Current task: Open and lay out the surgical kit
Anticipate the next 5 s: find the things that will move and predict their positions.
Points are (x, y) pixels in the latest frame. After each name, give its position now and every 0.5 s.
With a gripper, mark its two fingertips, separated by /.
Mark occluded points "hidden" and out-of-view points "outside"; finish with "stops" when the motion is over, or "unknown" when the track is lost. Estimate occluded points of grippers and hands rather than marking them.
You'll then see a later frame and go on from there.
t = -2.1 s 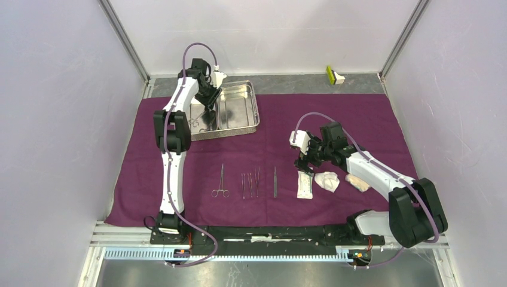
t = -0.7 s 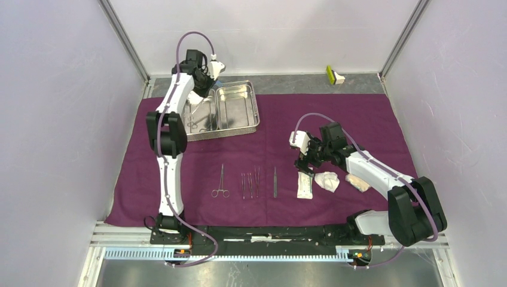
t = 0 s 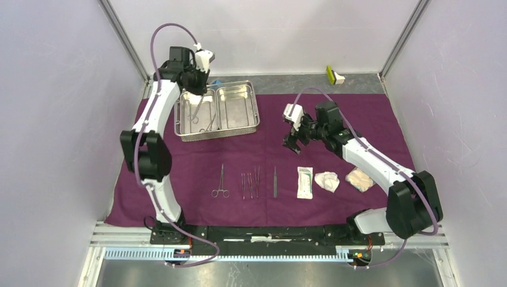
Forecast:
steel surgical scissors: (197, 109) (222, 131) (240, 144) (245, 146) (246, 146) (245, 146) (244, 145) (245, 143) (247, 141) stops
robot's left gripper: (207, 91)/(207, 91) (226, 110)/(226, 110) (242, 125)/(242, 125) (246, 125)/(246, 125) (245, 125)/(245, 125) (243, 124)/(243, 124) (242, 124)/(242, 124) (235, 121)/(248, 120) (237, 128)/(252, 128) (244, 133)/(254, 133) (247, 135)/(252, 134)
robot's right gripper: (283, 144)/(290, 125) (259, 142)/(267, 127) (249, 142)/(257, 131) (248, 147)/(254, 140) (244, 153)/(248, 147) (243, 154)/(246, 152) (246, 156)/(246, 155) (248, 155)/(248, 155) (249, 150)/(249, 150) stops

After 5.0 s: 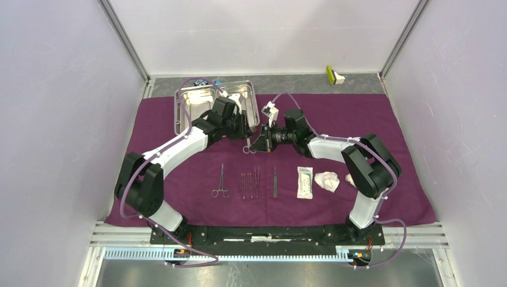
steel surgical scissors: (248, 140) (248, 140) (248, 139) (249, 137) (249, 138) (249, 138) (249, 139) (246, 141) (235, 148) (212, 164) (205, 176)
robot's left gripper: (247, 135)/(252, 134) (249, 134)/(252, 134) (250, 133)/(251, 133) (250, 131)/(252, 131) (248, 133)/(253, 133) (248, 132)/(252, 132) (249, 132)/(252, 132) (249, 132)/(251, 132) (238, 141)/(240, 141) (214, 161)/(216, 161) (208, 174)/(210, 174)
robot's right gripper: (250, 148)/(250, 148) (250, 148)/(250, 148) (250, 148)/(250, 148) (250, 146)/(250, 146) (250, 146)/(250, 146) (251, 146)/(251, 146) (251, 147)/(251, 147) (250, 149)/(252, 147) (263, 143)/(268, 138) (287, 142)/(292, 136) (299, 139)/(305, 132)

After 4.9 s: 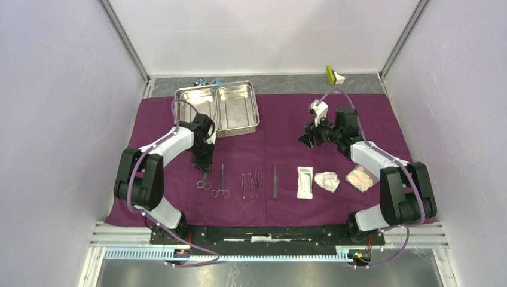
robot's left gripper: (208, 172)/(210, 173) (207, 177)/(209, 177) (205, 179)/(207, 179) (203, 179)/(205, 179) (204, 178)/(206, 178) (203, 178)/(206, 178) (203, 179)/(206, 179) (203, 179)/(206, 179) (204, 179)/(207, 179) (201, 176)/(209, 176) (202, 158)/(213, 158)

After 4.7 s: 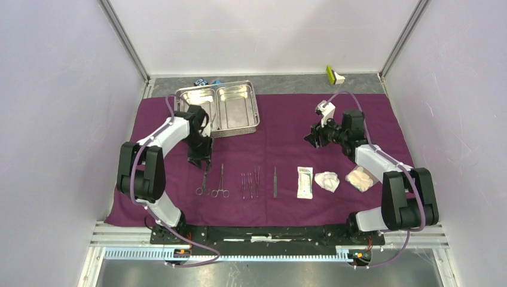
robot's left gripper: (201, 167)/(210, 167) (203, 154)/(212, 154) (203, 157)/(210, 157) (205, 159)/(209, 159) (206, 160)/(208, 160) (208, 161)/(208, 161) (207, 162)/(207, 162) (207, 163)/(207, 163) (206, 163)/(208, 163) (199, 153)/(208, 153) (191, 114)/(206, 115)

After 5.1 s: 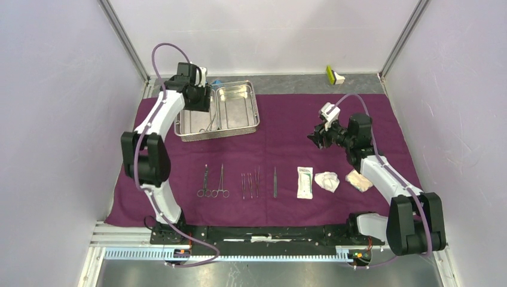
thin ring-handled forceps: (210, 124) (210, 124) (210, 124) (208, 123) (205, 122) (202, 120) stops
robot's left gripper: (193, 109)/(207, 110) (191, 122)/(205, 124) (194, 126)/(210, 129) (199, 125)/(214, 130) (202, 124)/(208, 126) (201, 119)/(201, 119) (200, 116)/(201, 117) (192, 116)/(199, 119) (187, 115)/(196, 119) (190, 116)/(200, 121) (194, 116)/(200, 120)

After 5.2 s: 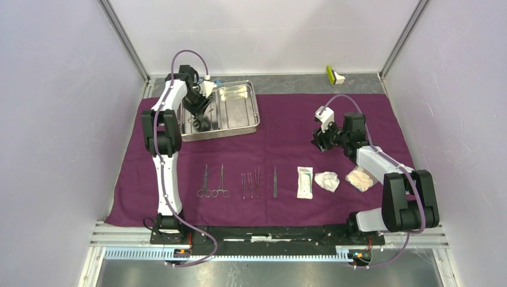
robot's left gripper: (197, 116)/(203, 120) (200, 116)/(203, 119) (201, 117)/(202, 117) (203, 116)/(203, 117) (204, 115)/(204, 115) (208, 109)/(212, 113) (210, 110)/(213, 114) (212, 111)/(212, 111) (213, 110)/(213, 110) (212, 103)/(212, 103) (210, 106)/(216, 111)

